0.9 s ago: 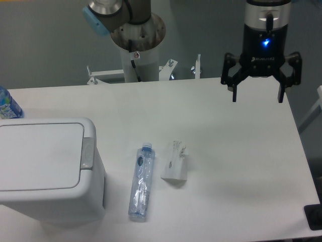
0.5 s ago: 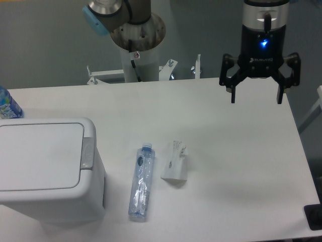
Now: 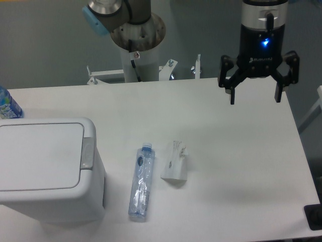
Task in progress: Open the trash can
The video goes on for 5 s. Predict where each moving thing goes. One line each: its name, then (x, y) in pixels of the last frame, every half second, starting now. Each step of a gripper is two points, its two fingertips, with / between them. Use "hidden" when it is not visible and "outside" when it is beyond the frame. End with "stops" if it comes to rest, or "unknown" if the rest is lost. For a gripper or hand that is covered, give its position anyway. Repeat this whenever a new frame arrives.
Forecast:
gripper: (277, 100)/(235, 102) (250, 108)/(210, 113) (204, 130)/(165, 133) (172, 140)/(133, 140) (146, 151)/(107, 150) (136, 155)/(98, 154) (133, 155)/(94, 155) (130, 155)/(92, 154) (129, 156)/(90, 155) stops

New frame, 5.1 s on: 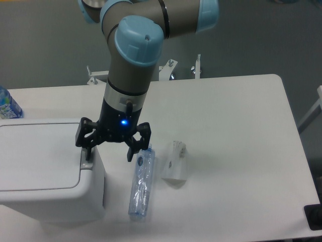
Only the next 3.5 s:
white trash can lid: (40, 157) (40, 157) (40, 157) (14, 146) (3, 142) stops
gripper: (127, 159)/(89, 157) (127, 159)/(89, 158) (127, 160)/(89, 158) (127, 160)/(89, 158) (129, 162)/(89, 160) (177, 146)/(136, 148) (244, 122)/(198, 126) (287, 97)/(245, 94)

